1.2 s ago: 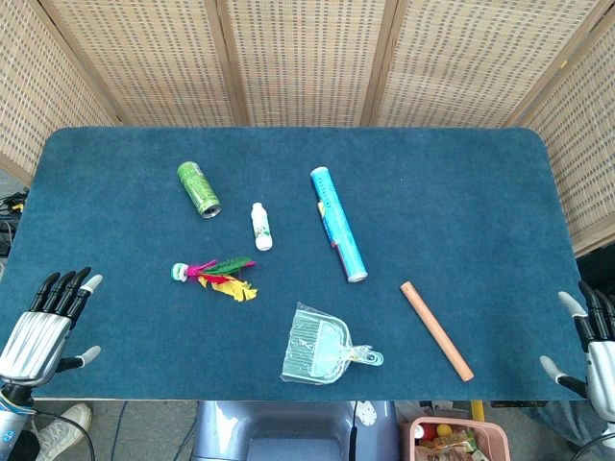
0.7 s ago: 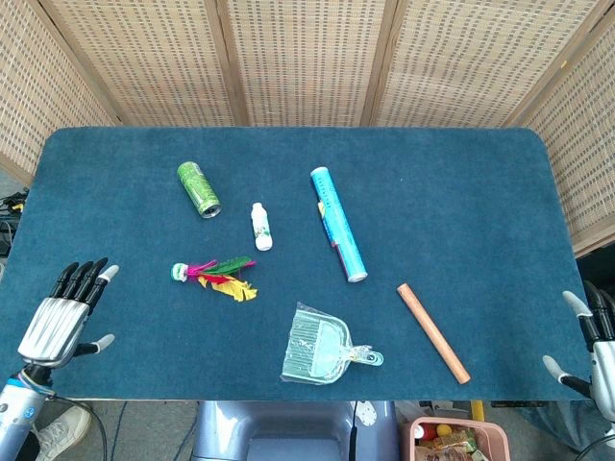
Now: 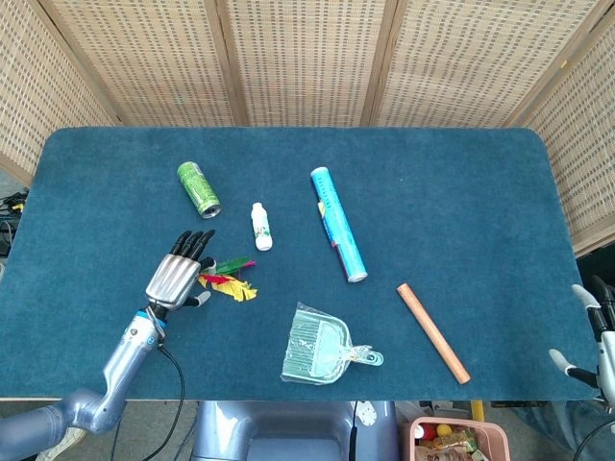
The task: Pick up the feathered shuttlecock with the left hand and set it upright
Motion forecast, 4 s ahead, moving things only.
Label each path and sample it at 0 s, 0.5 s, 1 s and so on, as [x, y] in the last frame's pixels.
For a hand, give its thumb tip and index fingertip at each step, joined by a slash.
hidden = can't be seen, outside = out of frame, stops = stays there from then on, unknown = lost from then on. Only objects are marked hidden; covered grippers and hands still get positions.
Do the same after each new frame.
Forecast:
colorful feathered shuttlecock: [215, 276] [215, 276] [215, 276] [215, 275] [206, 264] [190, 253] [178, 252] [172, 256] [162, 254]
left robot hand: [209, 294]/[213, 270] [210, 287]/[215, 271] [214, 284]/[219, 274] [215, 281]/[219, 274] [198, 275]/[199, 259] [175, 265]/[177, 245] [163, 259]/[167, 245] [159, 265]/[165, 248] [151, 269]/[158, 244]

